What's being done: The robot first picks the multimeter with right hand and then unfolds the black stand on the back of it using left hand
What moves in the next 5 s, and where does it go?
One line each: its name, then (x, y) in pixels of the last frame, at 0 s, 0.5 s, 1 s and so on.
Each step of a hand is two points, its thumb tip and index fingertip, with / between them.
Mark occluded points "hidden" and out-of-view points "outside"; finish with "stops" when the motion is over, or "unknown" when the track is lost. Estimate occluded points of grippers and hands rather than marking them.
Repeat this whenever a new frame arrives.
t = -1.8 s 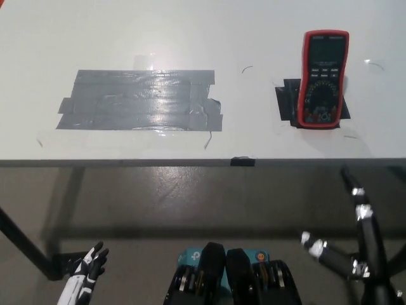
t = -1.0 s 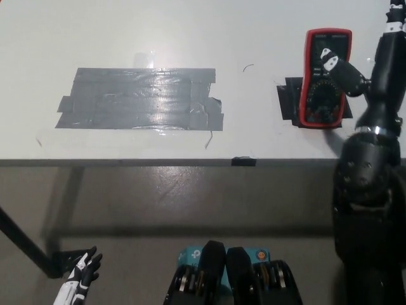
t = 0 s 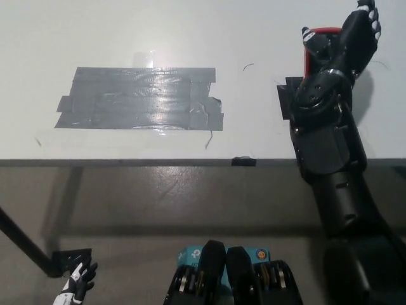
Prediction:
red multimeter with black stand: (325, 78) (325, 78) (325, 78) (327, 77) (328, 75) (325, 75) (321, 74) (322, 74) (320, 74) (318, 75) (317, 77)
left robot hand: (93, 284)/(96, 265) (94, 282)/(98, 263) (94, 281)/(98, 262) (93, 280)/(97, 261) (93, 277)/(97, 258) (93, 272)/(98, 254) (94, 272)/(98, 250) (95, 271)/(98, 248) (96, 266)/(99, 244) (96, 263)/(99, 239) (97, 260)/(99, 236)
right robot hand: (304, 29)/(364, 0) (303, 37)/(367, 4) (302, 36)/(357, 5) (307, 35)/(354, 8) (311, 35)/(358, 9) (292, 35)/(351, 0) (287, 39)/(342, 4) (299, 37)/(346, 12) (295, 39)/(342, 15) (292, 40)/(337, 18) (292, 41)/(332, 24)

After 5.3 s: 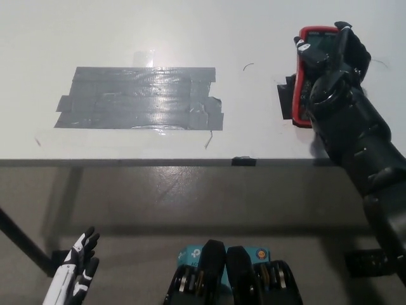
red multimeter with black stand: (318, 77) (315, 54) (306, 50) (282, 68) (275, 62) (273, 61) (259, 96) (260, 125) (262, 159) (252, 189) (254, 191)
left robot hand: (96, 259)/(98, 235) (96, 258)/(99, 234) (96, 268)/(97, 243) (84, 286)/(87, 262) (80, 277)/(81, 238) (87, 261)/(87, 183) (135, 273)/(140, 103) (232, 289)/(218, 80) (251, 250)/(223, 52) (254, 231)/(218, 48) (249, 255)/(223, 63)
right robot hand: (296, 39)/(336, 24) (318, 9)/(350, 12) (338, 8)/(343, 22) (321, 38)/(308, 49) (320, 35)/(296, 44) (321, 31)/(289, 38) (305, 57)/(271, 59) (306, 79)/(257, 69) (308, 105)/(250, 89) (288, 126)/(233, 116) (290, 125)/(232, 114)

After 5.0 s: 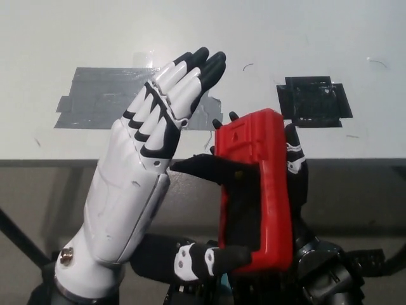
red multimeter with black stand: (254, 191) (270, 189) (279, 187) (278, 183) (281, 182) (292, 183) (295, 182) (294, 179) (294, 179) (294, 179) (298, 180)
left robot hand: (249, 255)/(223, 63) (238, 267)/(217, 78) (233, 266)/(209, 97) (260, 278)/(223, 115) (231, 304)/(221, 127) (229, 304)/(211, 118) (210, 302)/(190, 105) (180, 304)/(167, 90) (205, 304)/(197, 93) (223, 304)/(220, 98) (228, 302)/(215, 104)
right robot hand: (290, 125)/(232, 114) (310, 119)/(245, 102) (322, 114)/(253, 95) (320, 112)/(254, 95) (324, 111)/(258, 93) (339, 109)/(268, 87) (343, 106)/(270, 83) (344, 104)/(269, 79) (345, 102)/(270, 78) (347, 102)/(271, 77) (351, 102)/(274, 76)

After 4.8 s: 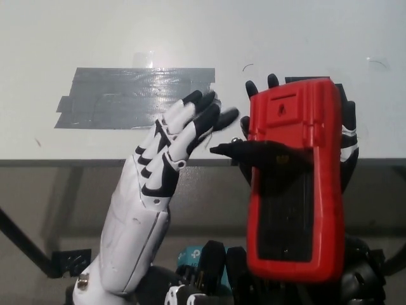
red multimeter with black stand: (296, 180) (302, 181) (303, 179) (305, 176) (307, 173) (312, 169) (324, 151) (345, 103) (343, 51) (344, 16) (334, 14)
left robot hand: (228, 304)/(217, 105) (227, 299)/(211, 103) (226, 293)/(196, 104) (215, 302)/(214, 116) (242, 304)/(248, 148) (247, 304)/(255, 173) (245, 304)/(248, 184) (230, 304)/(231, 188) (213, 304)/(211, 201) (213, 304)/(212, 217) (213, 304)/(209, 225)
right robot hand: (350, 102)/(272, 76) (353, 101)/(276, 76) (352, 98)/(277, 75) (354, 97)/(279, 73) (356, 95)/(282, 71) (360, 90)/(285, 67) (376, 73)/(297, 48) (403, 37)/(318, 8) (394, 9)/(329, 0) (388, 0)/(337, 0) (371, 0)/(339, 0)

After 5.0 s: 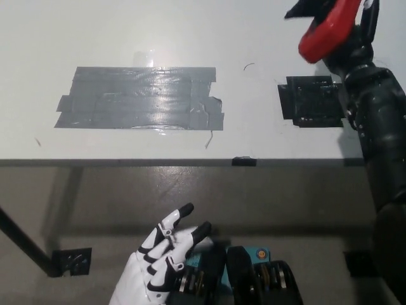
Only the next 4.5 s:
red multimeter with black stand: (334, 14) (333, 39) (342, 40) (312, 70) (277, 86) (271, 88) stops
left robot hand: (213, 304)/(209, 225) (203, 304)/(195, 223) (197, 304)/(189, 221) (194, 304)/(185, 218) (193, 304)/(187, 215) (193, 304)/(189, 213) (187, 301)/(176, 200) (185, 273)/(169, 162) (165, 221)/(154, 142) (128, 207)/(123, 160)
right robot hand: (371, 0)/(339, 0) (353, 0)/(339, 2) (348, 0)/(346, 1) (306, 32)/(321, 20) (272, 69)/(279, 44) (269, 84)/(271, 47) (278, 77)/(284, 20) (278, 127)/(293, 65) (282, 196)/(301, 130) (282, 222)/(311, 149)

